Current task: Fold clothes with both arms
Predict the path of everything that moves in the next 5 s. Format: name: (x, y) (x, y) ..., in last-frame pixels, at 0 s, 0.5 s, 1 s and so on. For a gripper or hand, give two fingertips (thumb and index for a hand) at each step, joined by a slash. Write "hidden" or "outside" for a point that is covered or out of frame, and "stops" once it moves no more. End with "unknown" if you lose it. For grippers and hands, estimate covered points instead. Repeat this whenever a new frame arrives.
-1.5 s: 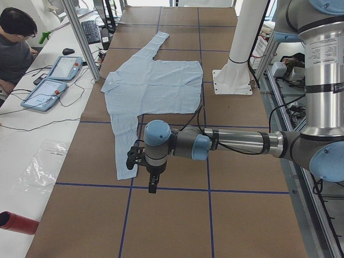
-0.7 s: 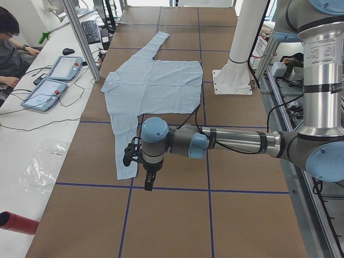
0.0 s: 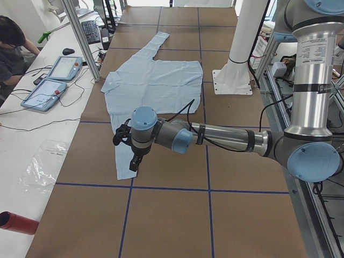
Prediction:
hand on the left: (23, 77)/(23, 80) (26, 67)/(28, 70) (30, 56)/(33, 60) (34, 46)/(37, 50) (41, 47)/(44, 51) (47, 48)/(51, 52) (47, 48)/(50, 52) (47, 48)/(50, 52) (47, 48)/(51, 52) (50, 51)/(53, 54) (53, 54)/(55, 57)
hand on the right: (38, 53)/(40, 55) (37, 51)/(39, 54) (36, 49)/(39, 53) (35, 47)/(38, 52) (41, 51)/(41, 57) (47, 55)/(45, 62) (48, 56)/(46, 63) (49, 56)/(47, 63) (49, 56)/(48, 63) (52, 54)/(52, 59) (54, 52)/(56, 55)
robot's right gripper: (171, 8)/(171, 4) (168, 19)/(167, 15) (167, 31)/(167, 27) (166, 33)/(167, 29) (166, 34)/(167, 30) (167, 36)/(167, 32) (168, 37)/(168, 34) (168, 37)/(168, 35) (167, 35)/(167, 35) (164, 30)/(164, 30) (154, 32)/(154, 32)

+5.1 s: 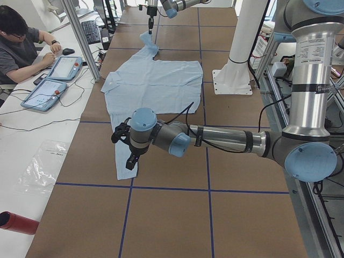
robot's left gripper: (132, 166)/(141, 151) (132, 171)/(141, 155) (132, 172)/(141, 156) (131, 172)/(140, 155) (129, 174)/(138, 158) (128, 173)/(136, 156) (129, 178)/(132, 161) (129, 179)/(131, 163) (130, 181)/(131, 166) (132, 181)/(132, 169) (134, 180)/(134, 168)
robot's right gripper: (151, 34)/(151, 34) (141, 44)/(141, 44) (139, 62)/(139, 61) (143, 75)/(143, 75) (144, 85)/(143, 81) (146, 84)/(144, 77) (147, 68)/(148, 61) (153, 51)/(154, 45) stops

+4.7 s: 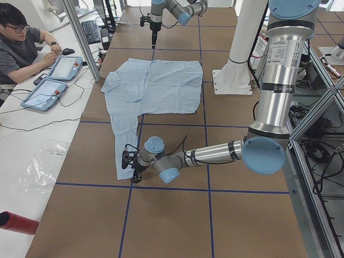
light blue long-sleeved shirt: (147, 96) (147, 96) (148, 96) (148, 95) (149, 94) (150, 92) (151, 90) (152, 89) stops
robot's left gripper: (133, 180)/(133, 168) (134, 179)/(134, 169) (135, 173)/(135, 169) (135, 167)/(135, 166) (134, 148)/(134, 147) (129, 112)/(129, 112) (137, 82)/(137, 81) (136, 64)/(136, 64) (140, 66)/(140, 65) (152, 65)/(148, 60) (154, 74)/(149, 64)
robot's right gripper: (154, 49)/(155, 42) (154, 49)/(155, 43) (154, 49)/(155, 43) (155, 49)/(155, 43) (155, 49)/(156, 43) (157, 45)/(157, 38) (158, 38)/(157, 31) stops

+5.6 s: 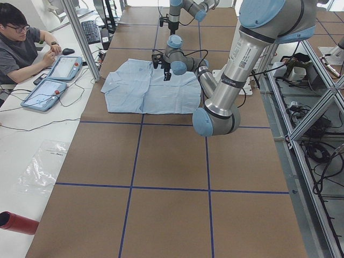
robot's left gripper: (165, 80)/(162, 69) (170, 81)/(169, 69) stops
robot's right gripper: (172, 46)/(172, 40) (187, 59)/(187, 53) (192, 61)/(193, 56) (195, 63)/(195, 59) (198, 64)/(198, 61) (199, 63)/(198, 62) (198, 62)/(198, 62) (197, 63)/(197, 59) stops

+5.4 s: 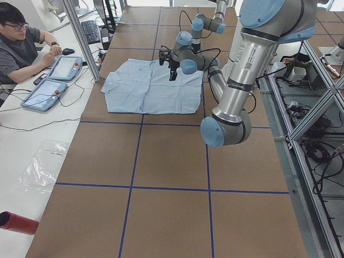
robot's left gripper: (170, 81)/(170, 69) (170, 80)/(170, 69) (170, 81)/(170, 69) (171, 85)/(170, 73) (186, 101)/(185, 90) (194, 110)/(192, 101) (194, 114)/(192, 106) (192, 114)/(191, 108) (192, 114)/(191, 109) (192, 113)/(191, 110) (191, 110)/(191, 110)
robot's right gripper: (194, 64)/(194, 60) (195, 63)/(195, 62) (195, 63)/(195, 62) (194, 61)/(194, 61) (193, 60)/(193, 60) stops

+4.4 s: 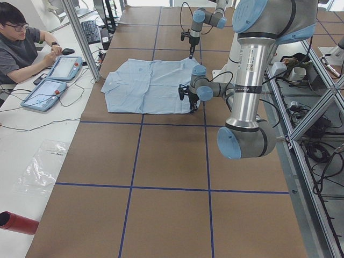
light blue long-sleeved shirt: (153, 88) (153, 88) (152, 87) (151, 86) (149, 86) (146, 85) (142, 85) (138, 85) (134, 85) (133, 85) (131, 86)
robot's left gripper: (192, 113)/(191, 110) (191, 110)/(191, 110) (188, 105)/(188, 105) (180, 103)/(180, 103) (180, 102)/(180, 102) (178, 100)/(178, 100) (172, 95)/(172, 95) (150, 88)/(150, 88) (129, 91)/(129, 91) (117, 101)/(117, 101) (114, 101)/(114, 101)
robot's right gripper: (191, 59)/(191, 59) (191, 58)/(191, 58) (188, 55)/(188, 55) (184, 51)/(184, 51) (181, 48)/(181, 48) (178, 45)/(178, 45) (173, 43)/(173, 43) (159, 39)/(159, 38) (141, 41)/(142, 41) (131, 47)/(131, 47) (129, 49)/(129, 49)

